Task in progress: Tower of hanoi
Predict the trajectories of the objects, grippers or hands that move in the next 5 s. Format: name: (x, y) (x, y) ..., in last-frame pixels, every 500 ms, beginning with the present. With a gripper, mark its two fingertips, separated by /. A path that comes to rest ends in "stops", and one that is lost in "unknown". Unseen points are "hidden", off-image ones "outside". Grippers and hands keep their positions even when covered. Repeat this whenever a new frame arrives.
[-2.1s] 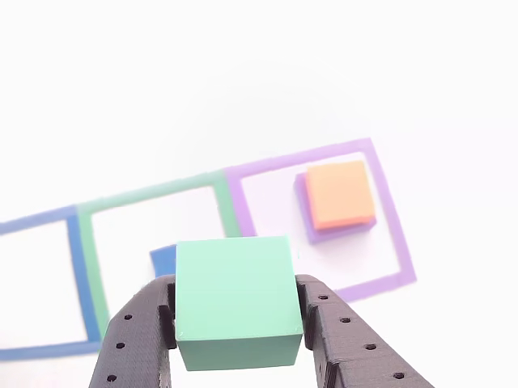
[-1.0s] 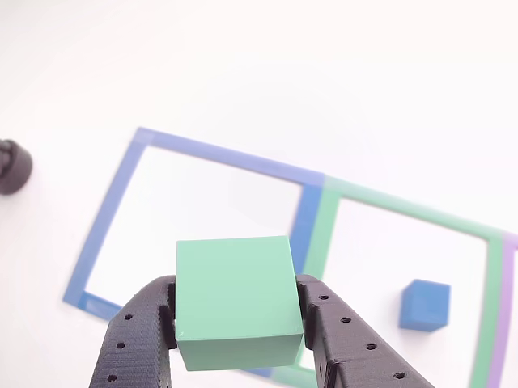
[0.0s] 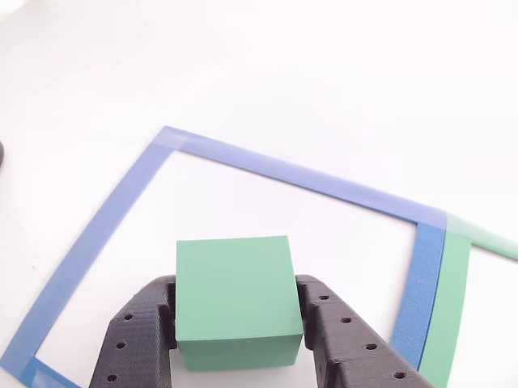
green cube: (238, 301) (215, 296) (187, 348) (98, 249) (78, 223) (32, 249) (2, 291) hidden hidden hidden hidden
small blue cube: hidden hidden hidden (307, 273) (235, 215) (218, 236) (208, 286) (212, 303) (216, 321) (253, 312) (255, 312)
orange block: hidden hidden hidden (493, 248) (399, 178) (427, 180) (476, 199) (497, 192) (516, 186) hidden hidden
black robot gripper: (170, 277)/(301, 276) (114, 280)/(299, 276) (98, 284)/(299, 276) (199, 277)/(299, 276) (224, 280)/(299, 276) (117, 280)/(299, 276) (64, 287)/(299, 276) (60, 288)/(299, 276) (55, 289)/(299, 276) (157, 277)/(299, 276) (204, 277)/(299, 276)

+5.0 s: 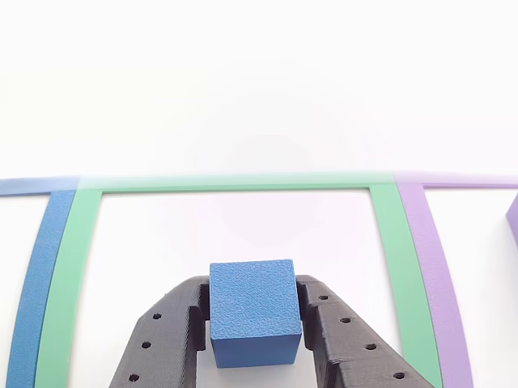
green cube: hidden hidden (83, 259) (153, 197) (173, 213) (212, 283) (242, 312) (247, 330) (247, 348) (231, 356) (163, 318)
small blue cube: (255, 312) (255, 312) (255, 312) (255, 312) (255, 312) (255, 312) (255, 312) (250, 313) (244, 315) (221, 315) (143, 291)
orange block: hidden hidden (441, 234) (461, 217) (516, 275) hidden hidden hidden hidden hidden hidden
black robot gripper: (204, 277)/(299, 276) (204, 277)/(299, 276) (204, 277)/(299, 276) (204, 277)/(299, 276) (204, 277)/(299, 276) (204, 277)/(299, 276) (204, 277)/(299, 276) (173, 278)/(299, 276) (135, 280)/(299, 276) (124, 281)/(299, 276) (223, 278)/(299, 276)

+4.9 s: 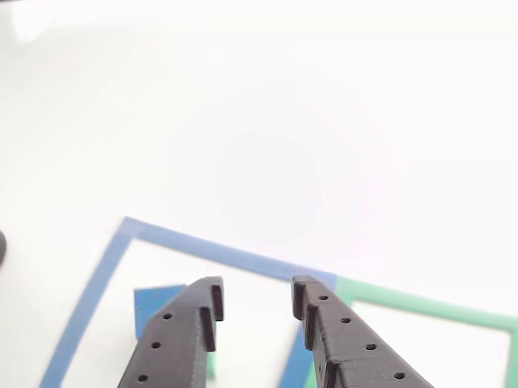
green cube: (183, 345) (83, 212) (35, 267) hidden hidden hidden hidden hidden hidden hidden hidden
small blue cube: (162, 314) (66, 201) (20, 261) hidden hidden hidden hidden hidden hidden hidden hidden
orange block: hidden (428, 182) (343, 181) (268, 201) (181, 239) (124, 266) (135, 288) (172, 314) (194, 316) (208, 302) (215, 294)
black robot gripper: (217, 277)/(299, 276) (247, 280)/(299, 276) (241, 279)/(299, 276) (148, 282)/(299, 276) (35, 305)/(299, 276) (0, 323)/(299, 276) (0, 322)/(299, 276) (0, 317)/(299, 276) (25, 305)/(299, 276) (67, 291)/(299, 276) (95, 283)/(300, 276)

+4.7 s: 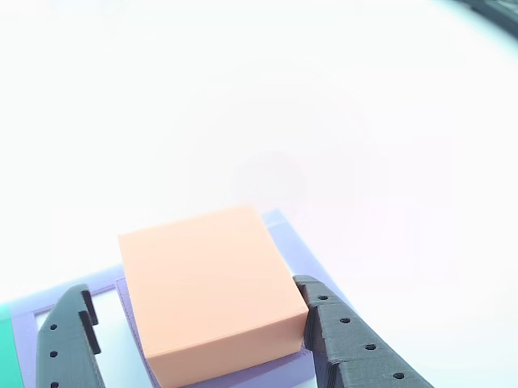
green cube: hidden hidden hidden hidden (16, 243) (28, 240) hidden hidden hidden hidden hidden
orange block: (213, 297) (216, 293) (219, 289) (221, 286) (221, 286) (221, 286) (221, 286) (220, 295) (218, 307) (216, 319) (205, 339)
black robot gripper: (83, 285)/(299, 276) (103, 282)/(300, 276) (123, 280)/(301, 276) (135, 279)/(302, 276) (135, 279)/(302, 276) (135, 279)/(302, 276) (135, 279)/(302, 276) (123, 280)/(301, 276) (108, 282)/(300, 276) (93, 283)/(300, 276) (122, 280)/(299, 276)

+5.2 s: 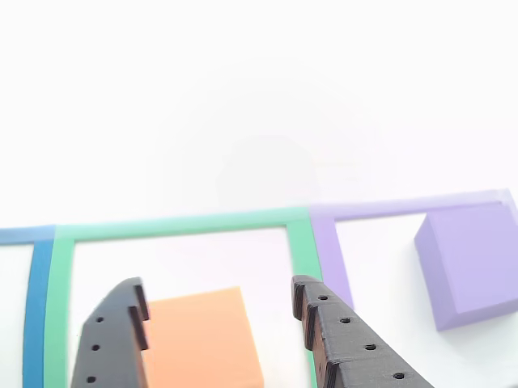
green cube: hidden (19, 236) (107, 170) (183, 114) (153, 182) (150, 240) (180, 291) (219, 352) (229, 367) (246, 350) (248, 349)
small blue cube: hidden (2, 229) (94, 158) (174, 98) (139, 155) (134, 201) (166, 247) (208, 307) (219, 323) (238, 304) (253, 302)
orange block: (201, 347) (212, 238) (287, 195) (358, 169) (394, 248) (443, 316) hidden hidden hidden hidden hidden
black robot gripper: (136, 278)/(299, 276) (219, 278)/(299, 276) (209, 277)/(299, 276) (172, 278)/(299, 276) (69, 287)/(299, 276) (50, 291)/(299, 276) (50, 291)/(299, 276) (55, 290)/(299, 276) (96, 282)/(299, 276) (165, 277)/(299, 276) (202, 277)/(299, 276)

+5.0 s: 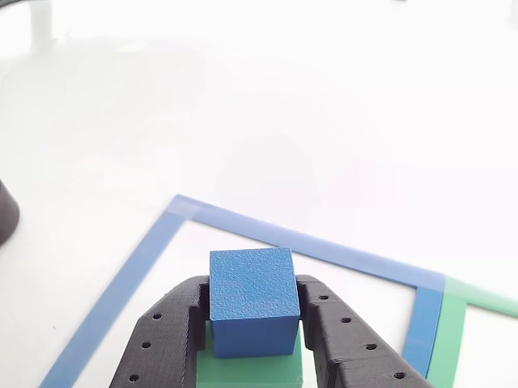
green cube: (248, 349) (192, 316) (136, 283) (79, 250) hidden hidden hidden hidden hidden hidden hidden
small blue cube: (254, 302) (254, 302) (254, 302) (254, 302) (254, 302) (254, 302) (254, 302) (254, 302) (253, 299) (252, 293) (267, 286)
orange block: hidden hidden hidden (222, 245) (147, 280) hidden hidden hidden hidden hidden hidden
black robot gripper: (204, 277)/(299, 276) (204, 277)/(299, 276) (204, 277)/(299, 276) (204, 277)/(299, 276) (204, 277)/(299, 276) (204, 277)/(299, 276) (204, 277)/(299, 276) (204, 277)/(299, 276) (200, 277)/(299, 276) (157, 279)/(299, 276) (115, 281)/(299, 276)

